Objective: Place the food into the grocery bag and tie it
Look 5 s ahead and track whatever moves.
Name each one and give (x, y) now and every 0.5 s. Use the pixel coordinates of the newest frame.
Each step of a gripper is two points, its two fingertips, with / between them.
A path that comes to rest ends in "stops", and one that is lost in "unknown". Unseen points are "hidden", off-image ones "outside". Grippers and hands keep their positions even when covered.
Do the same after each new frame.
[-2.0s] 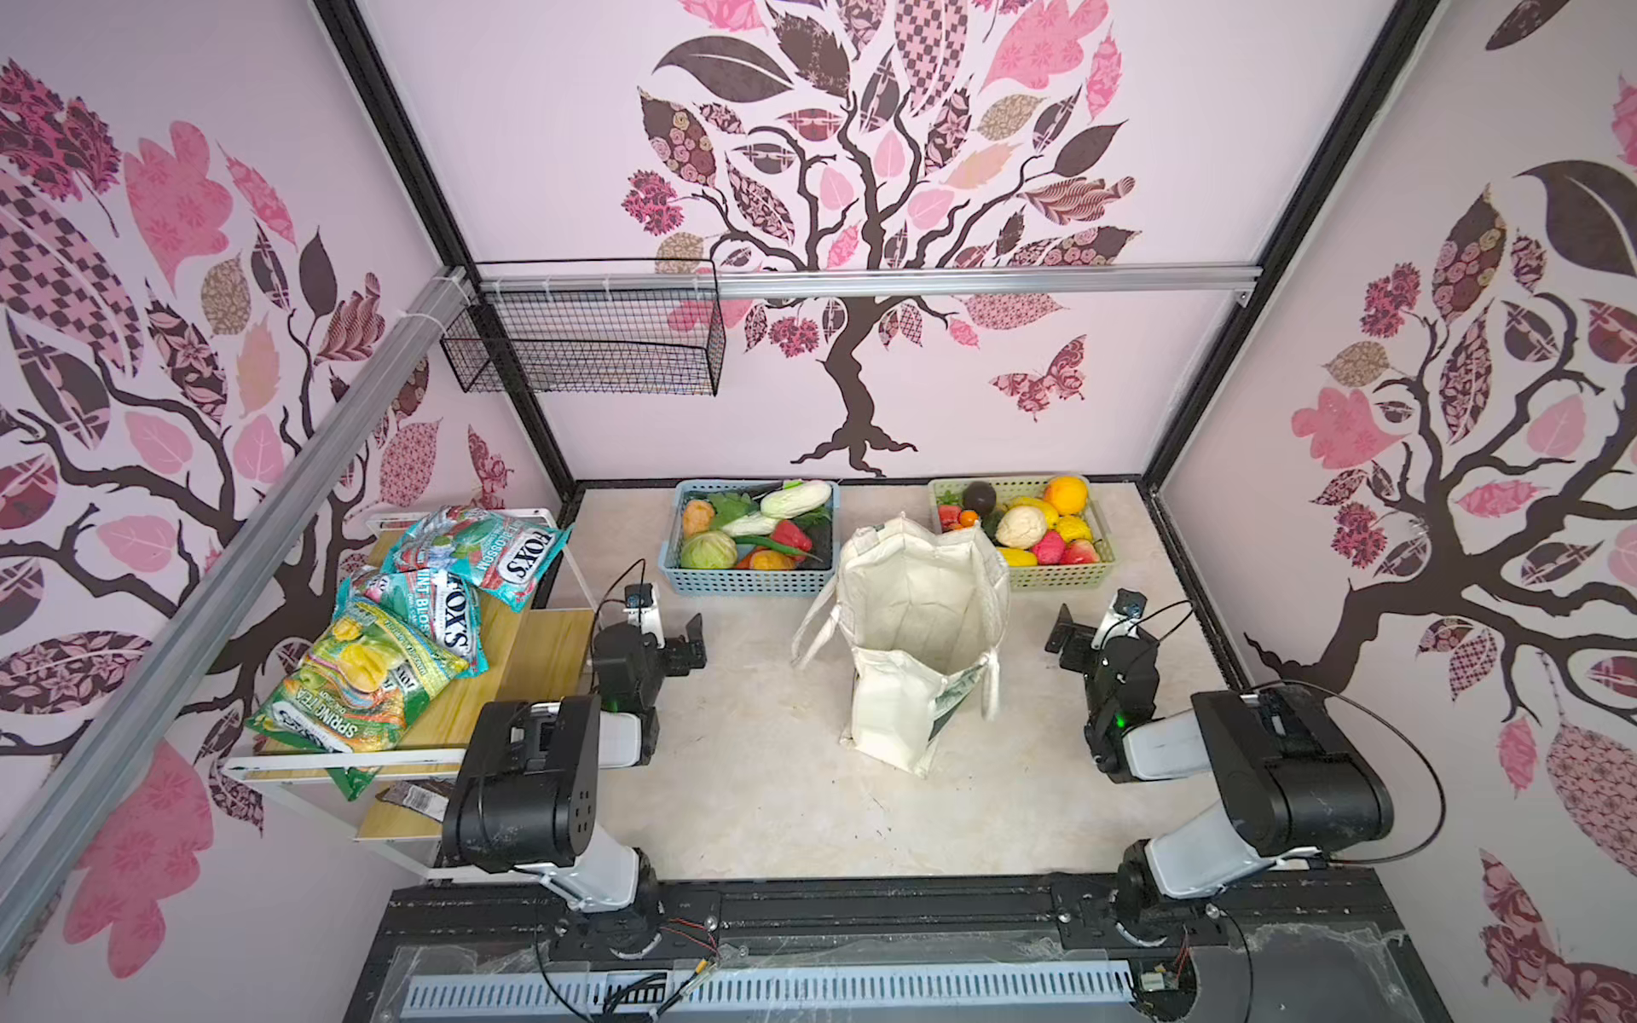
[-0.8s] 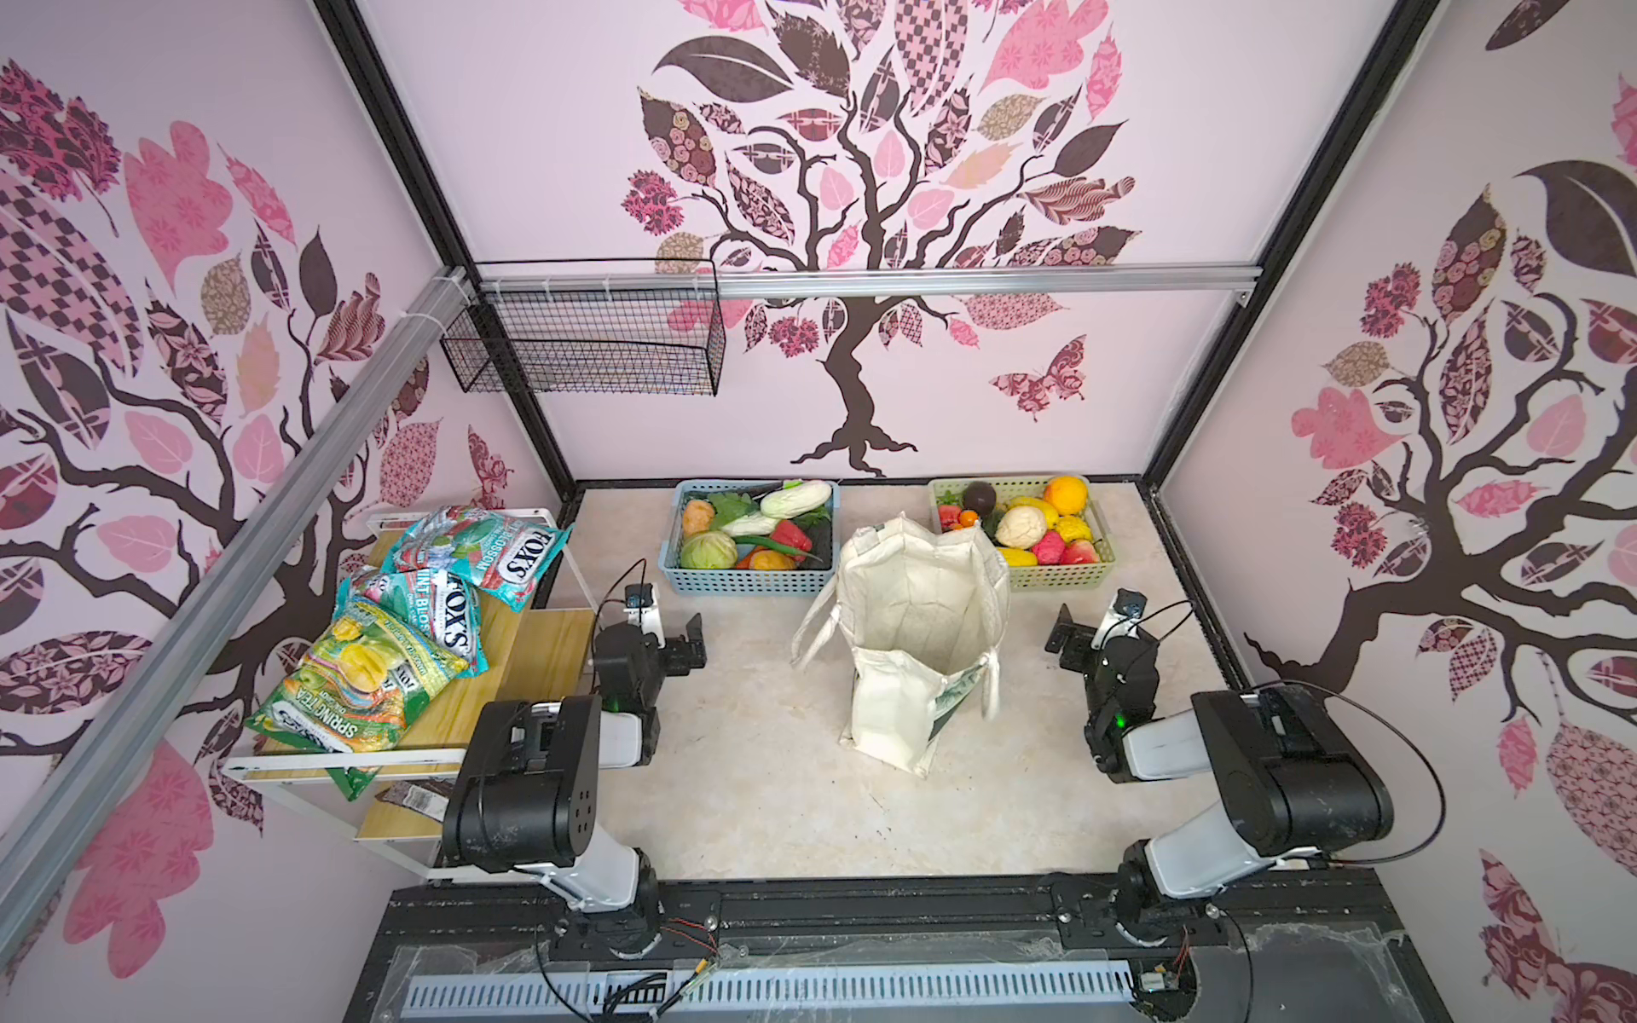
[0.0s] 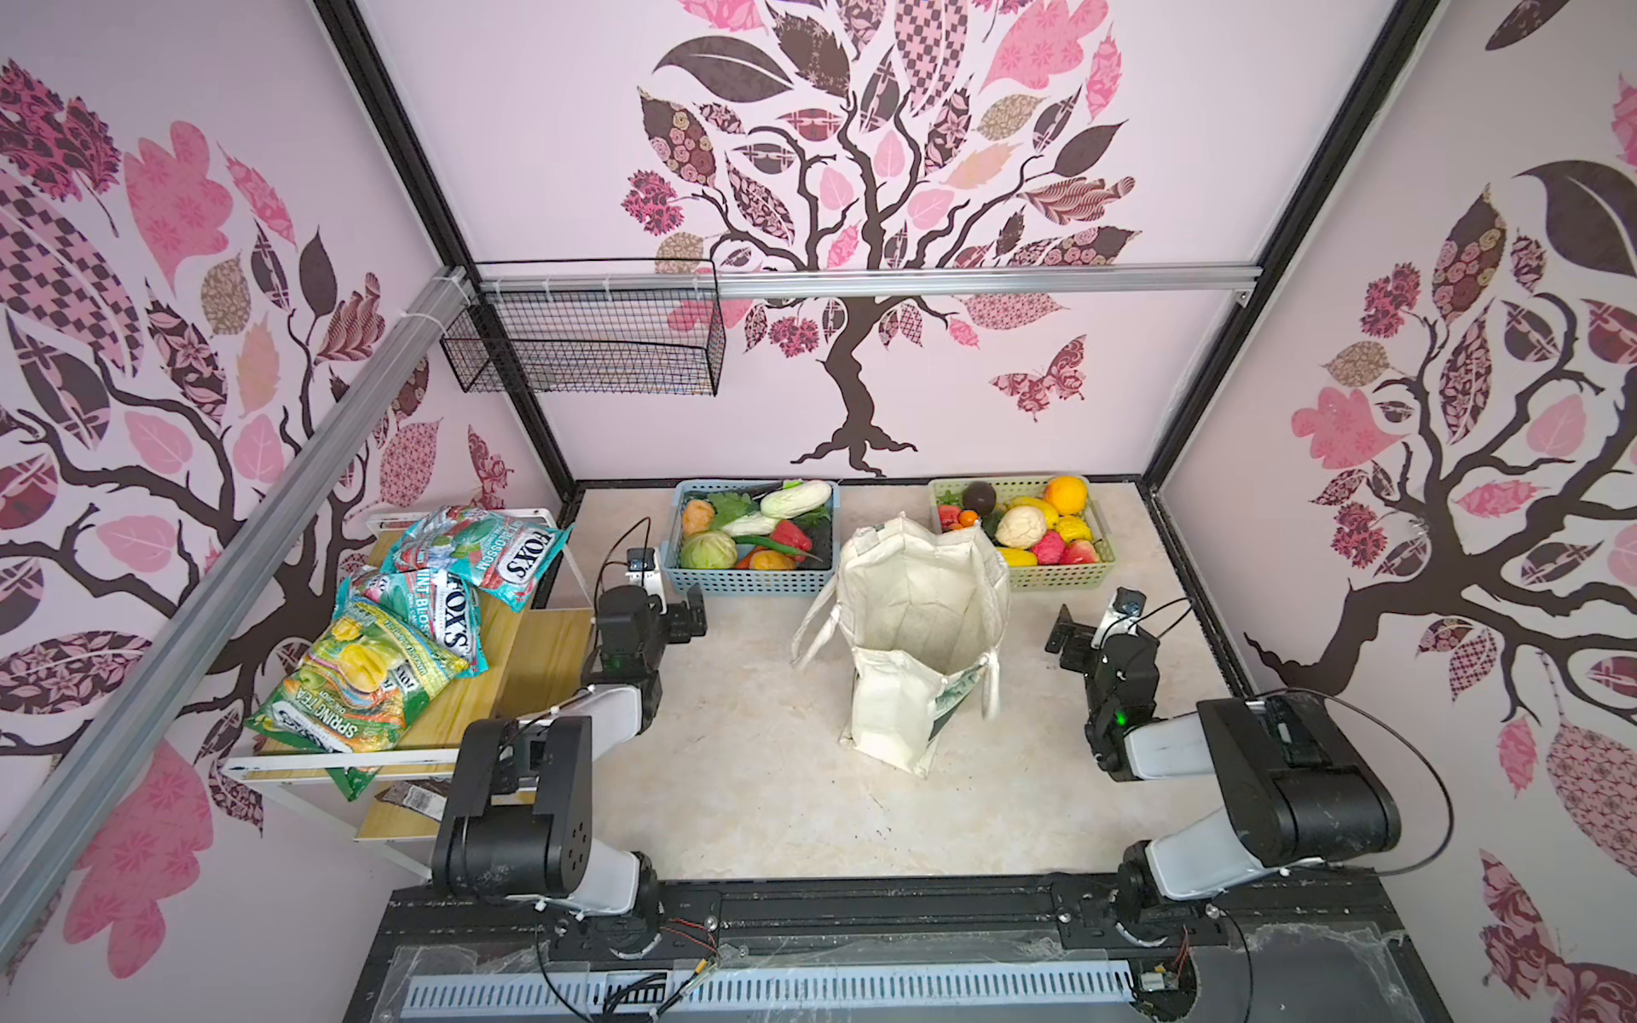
cream canvas grocery bag: (911, 639) (911, 639) (911, 639) (909, 639) (903, 639) (860, 661) stops
green basket of fruit: (1021, 532) (1021, 532) (1021, 532) (1021, 532) (1021, 532) (1021, 532) (1021, 532) (1021, 532) (1021, 532) (1021, 532) (1043, 561)
robot's left gripper: (639, 589)/(699, 587) (640, 569)/(702, 562) (676, 555)/(733, 544) (722, 561)/(777, 552) (748, 548)/(803, 541) (747, 555)/(803, 550) (738, 559)/(796, 555) (725, 553)/(785, 550) (705, 554)/(766, 548) stops
robot's right gripper: (1063, 607)/(1125, 621) (1064, 536)/(1127, 552) (1035, 513)/(1075, 522) (990, 566)/(1016, 569) (977, 575)/(985, 575) (915, 582)/(921, 581) (905, 570)/(931, 566) (998, 499)/(1038, 507) (947, 527)/(976, 528) (933, 550)/(952, 549) (948, 573)/(959, 573)

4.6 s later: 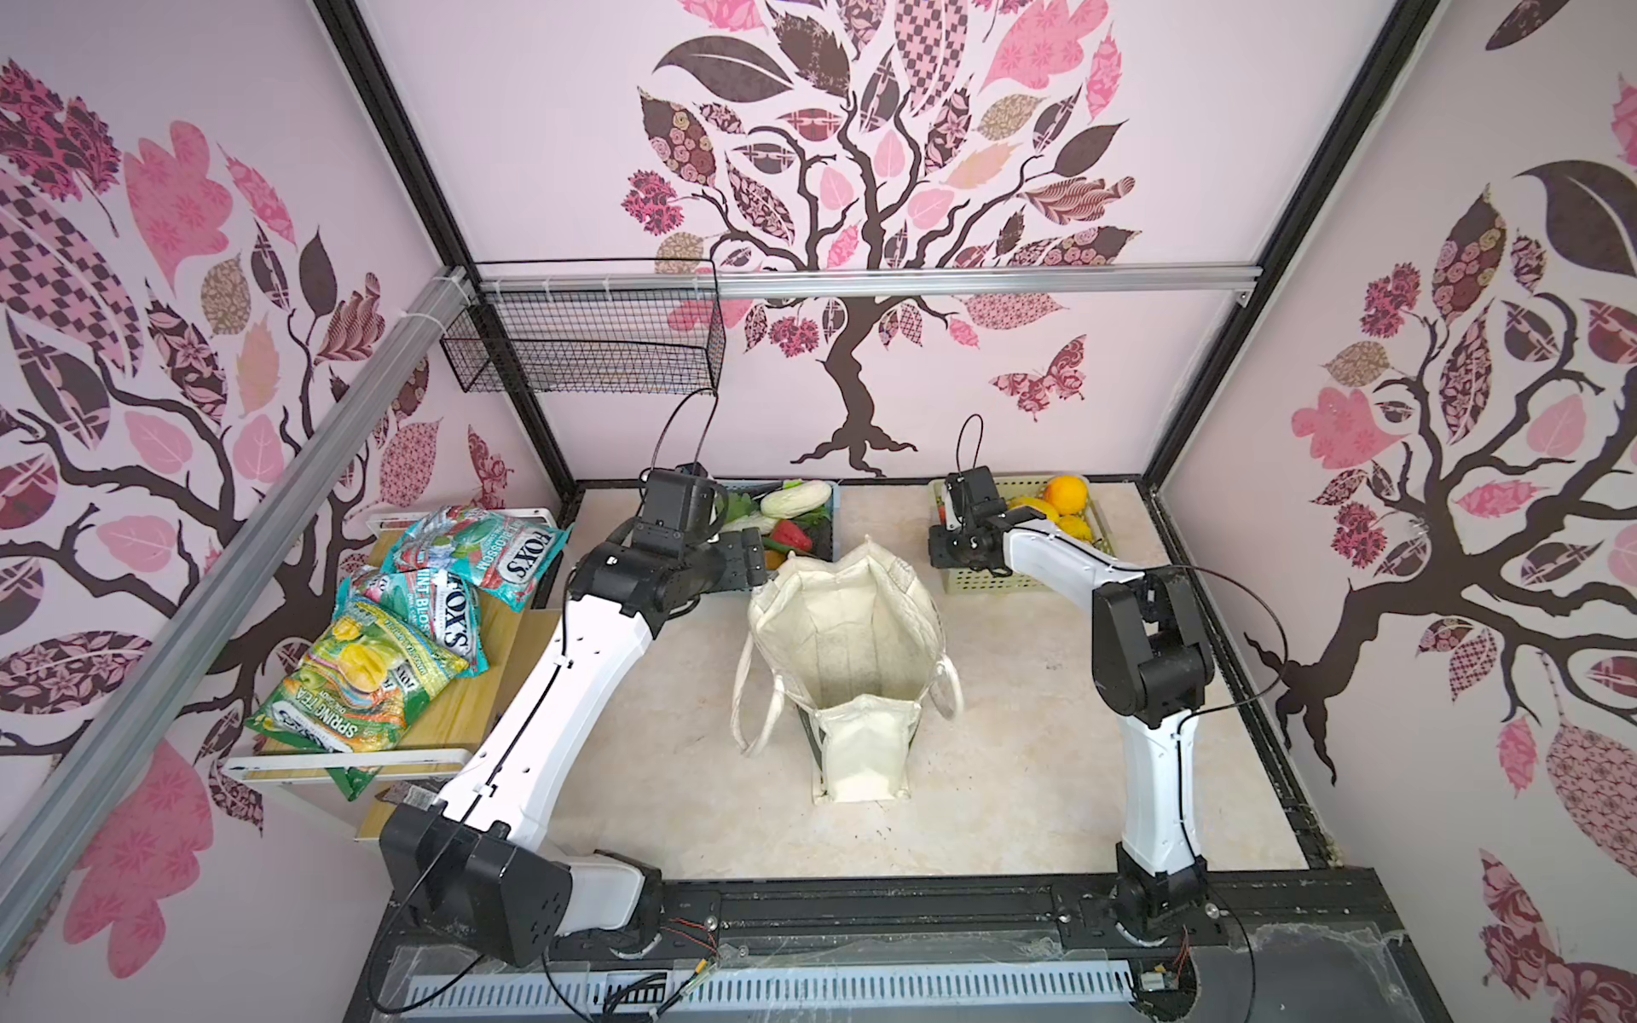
green basket of fruit: (1021, 532) (1048, 568) (1076, 604) (1086, 620) stops
beige round fruit: hidden hidden hidden (1085, 614) (1085, 614) (1085, 614) (1085, 614) (1083, 611) (1072, 597) (1025, 569) (1001, 548)
robot's right gripper: (934, 550)/(950, 549) (954, 583)/(966, 583) (993, 652)/(1007, 653) (980, 610)/(1026, 615) (1071, 572)/(1136, 597) (1062, 592)/(1123, 615) (1062, 605)/(1108, 621) (1060, 604)/(1101, 619) (1052, 596)/(1093, 609) (995, 571)/(1036, 575) (986, 538)/(1029, 542)

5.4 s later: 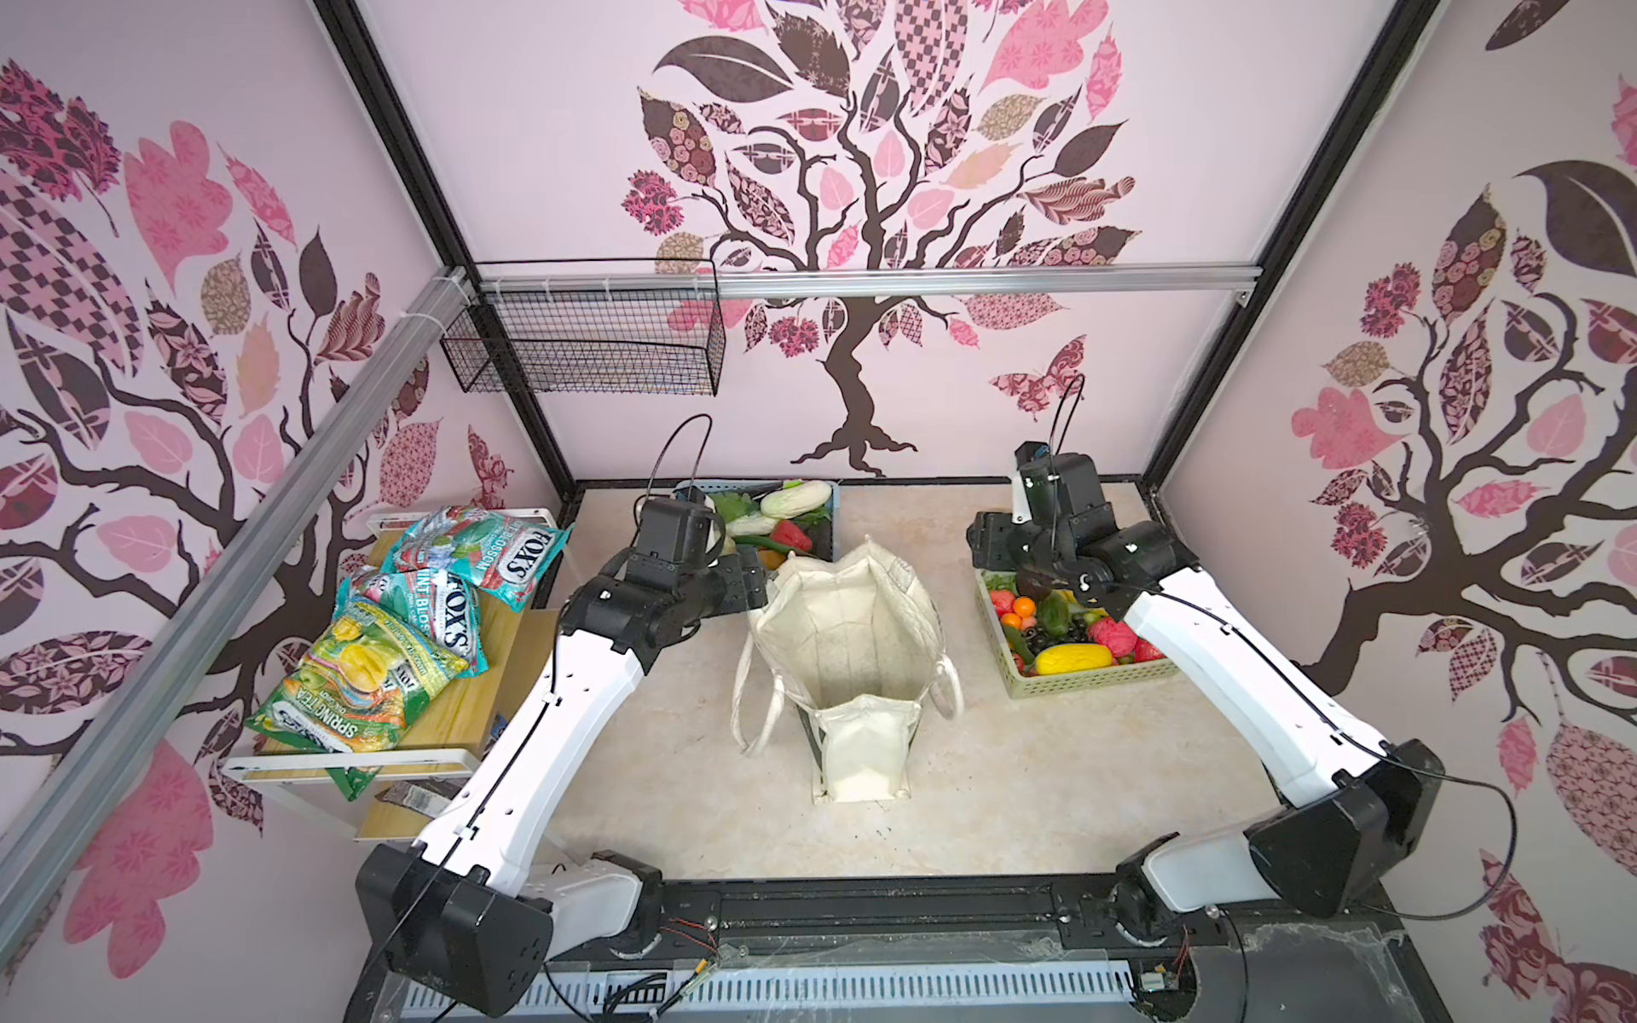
beige round fruit: (992, 537) (947, 542) (903, 558) (870, 578) (856, 607) (846, 629) (842, 644) (842, 653) (839, 661) (839, 671) hidden
robot's right gripper: (969, 533)/(1013, 534) (920, 549)/(963, 544) (879, 569)/(921, 558) (841, 597)/(882, 581) (830, 634)/(868, 617) (825, 645)/(863, 628) (823, 660)/(860, 643) (823, 670)/(859, 653) (823, 678)/(858, 661) (822, 685)/(857, 668) (822, 695)/(857, 678)

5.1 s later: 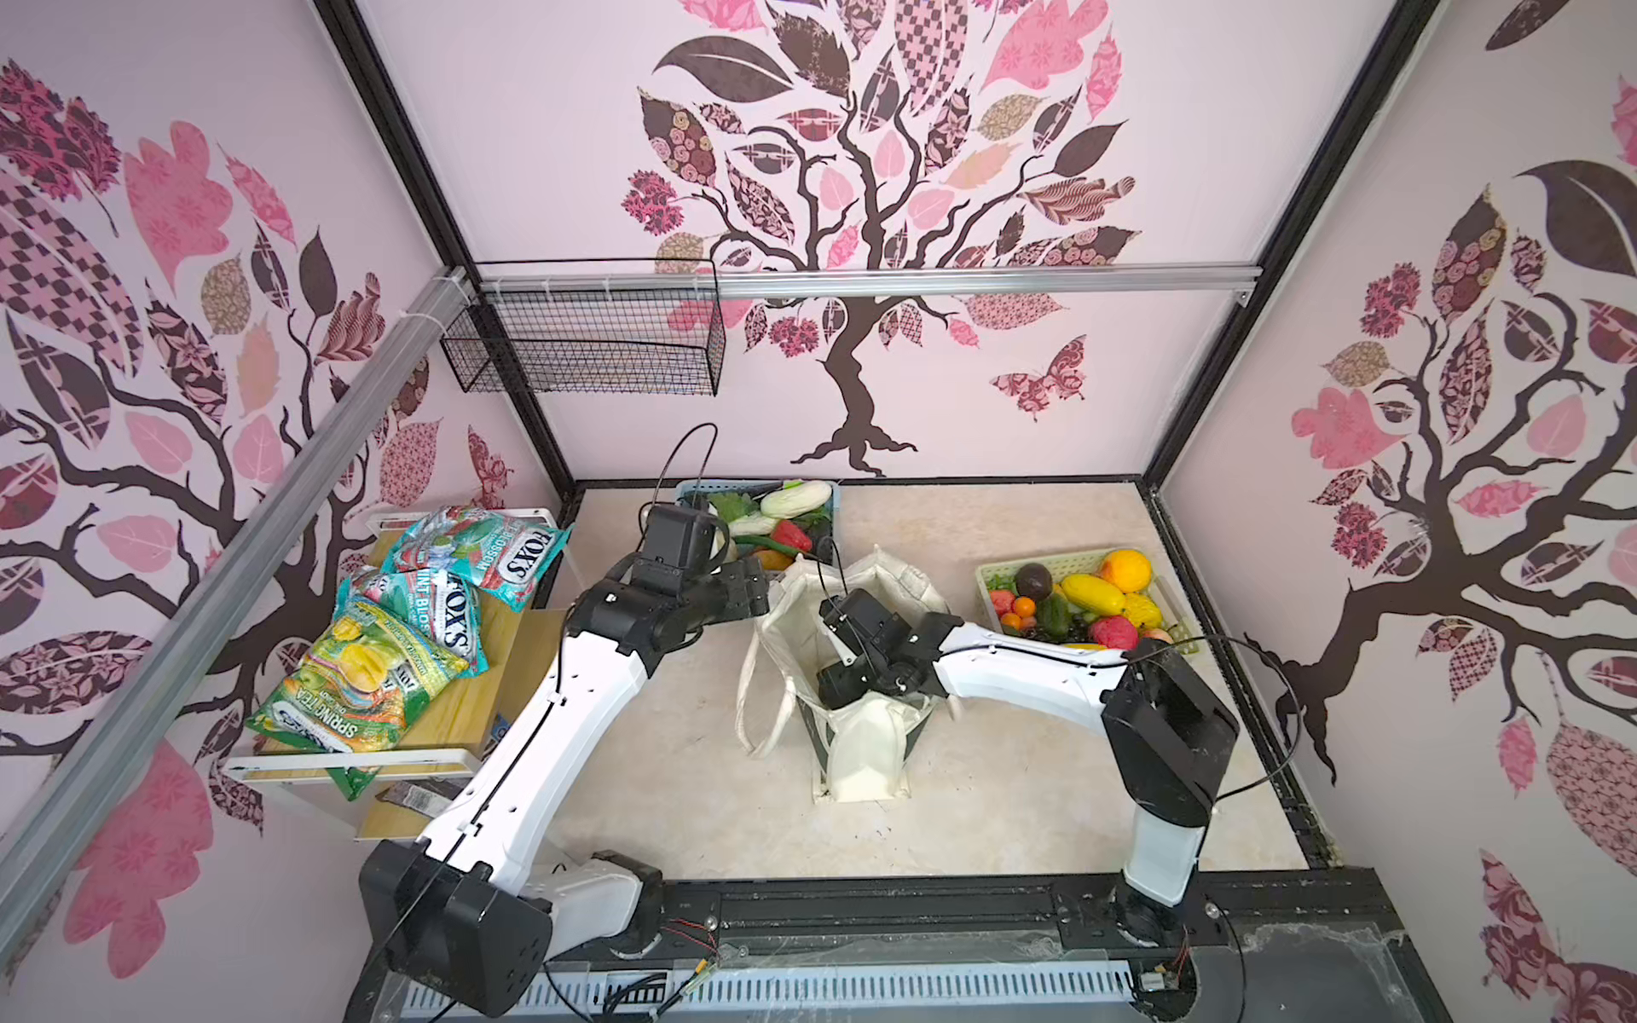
robot's left gripper: (712, 591)/(767, 582) (712, 591)/(767, 582) (712, 591)/(767, 582) (713, 592)/(768, 584) (707, 597)/(763, 588) (688, 609)/(746, 599) (690, 616)/(748, 608) (695, 610)/(754, 604) (687, 599)/(745, 591) (690, 601)/(746, 591) (690, 576)/(743, 564)
robot's right gripper: (821, 698)/(856, 681) (821, 711)/(855, 694) (815, 718)/(855, 698) (807, 715)/(854, 690) (821, 652)/(875, 626) (879, 625)/(934, 603) (950, 606)/(987, 600) (920, 607)/(942, 602) (921, 608)/(926, 607) (926, 602)/(928, 601) (944, 603)/(947, 603)

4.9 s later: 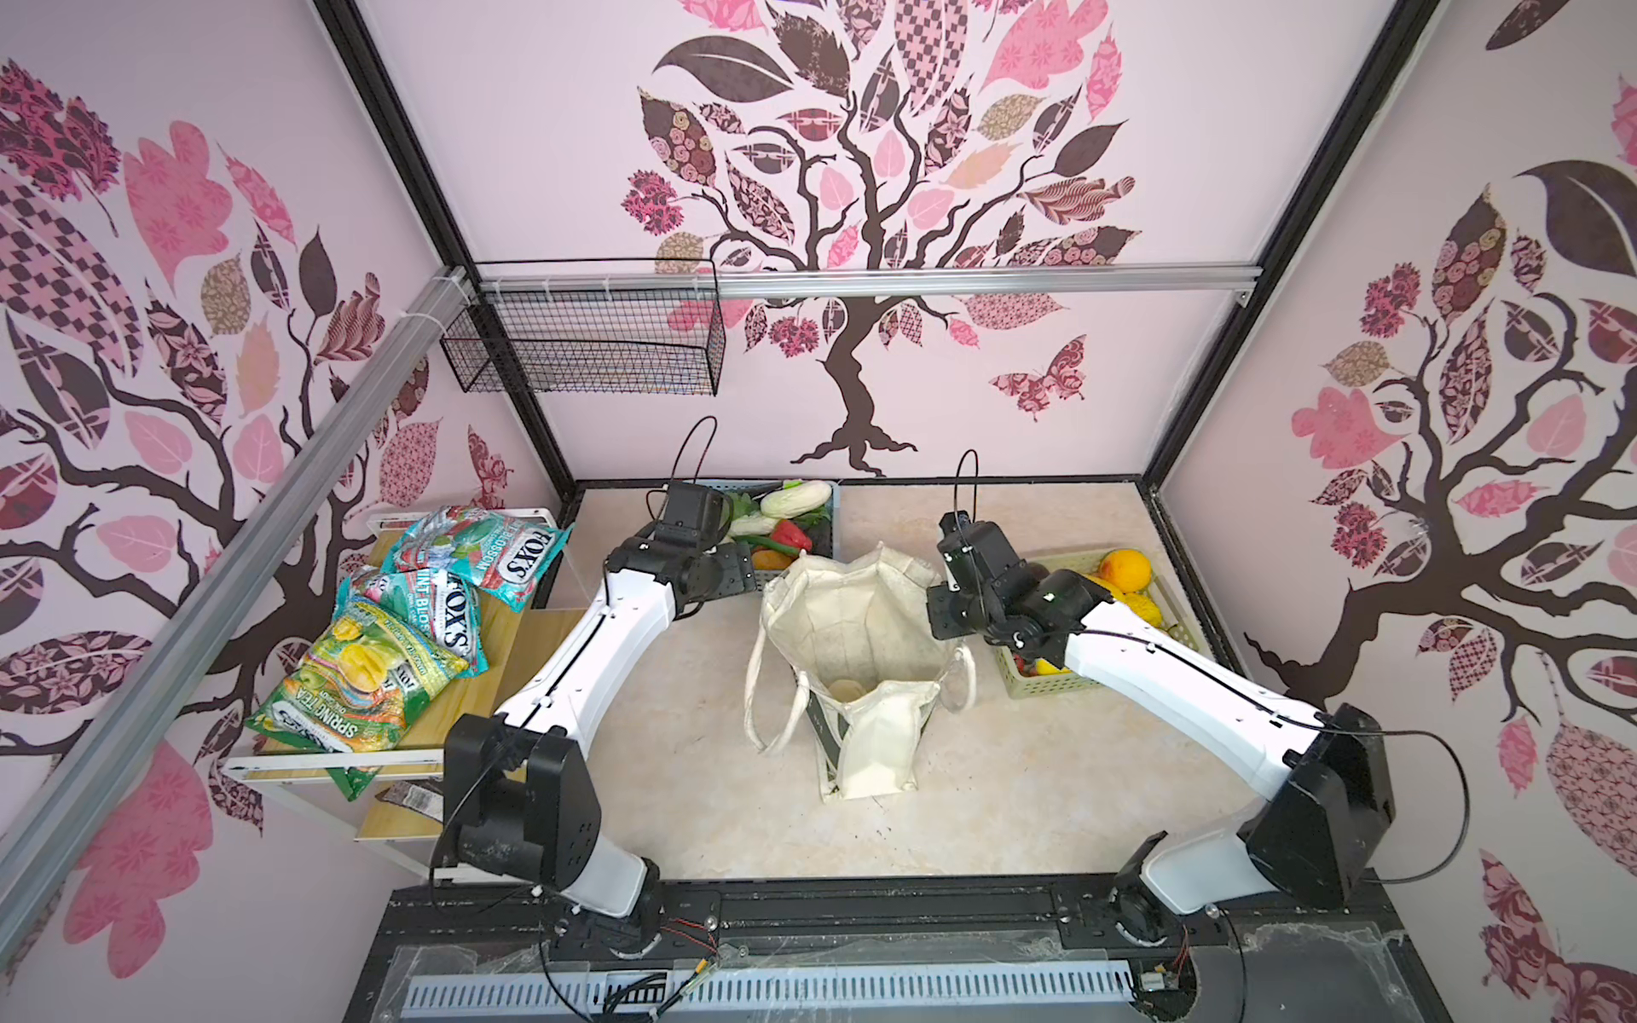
green cabbage: hidden hidden hidden hidden hidden (716, 545) (718, 535) (740, 522) (774, 517) (800, 515) (813, 520)
robot's left gripper: (690, 581)/(744, 570) (683, 549)/(739, 536) (685, 543)/(739, 537) (679, 544)/(731, 541) (683, 543)/(722, 540) (682, 522)/(722, 517) (690, 515)/(731, 505) (715, 508)/(753, 494) (749, 507)/(783, 491) (780, 504)/(813, 489) (792, 509)/(825, 497)

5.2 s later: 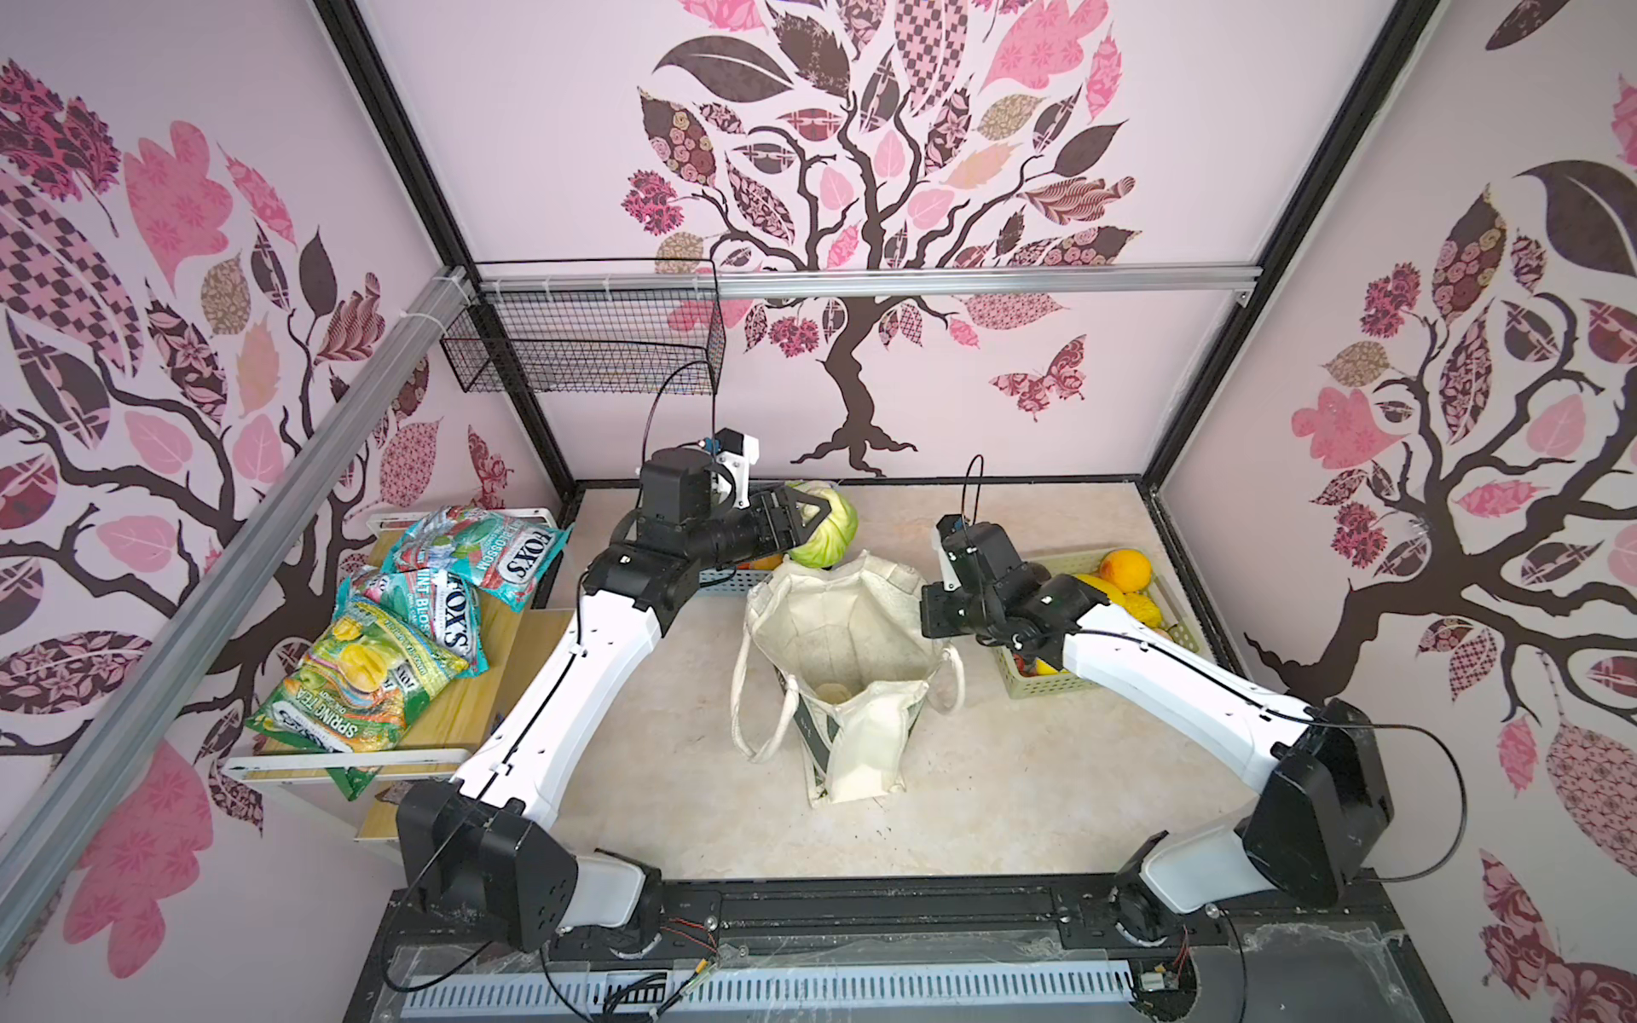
green cabbage: (818, 524) (847, 565) (861, 605) (862, 642) (861, 654) (857, 661) (854, 665) (848, 665) (831, 665) stops
robot's left gripper: (795, 519)/(828, 507) (824, 553)/(857, 546) (848, 585)/(886, 585) (843, 622)/(882, 623) (842, 644)/(882, 645) (841, 652)/(881, 655) (837, 656)/(878, 660) (832, 653)/(882, 658) (826, 654)/(879, 659) (827, 610)/(883, 615) (794, 570)/(856, 577)

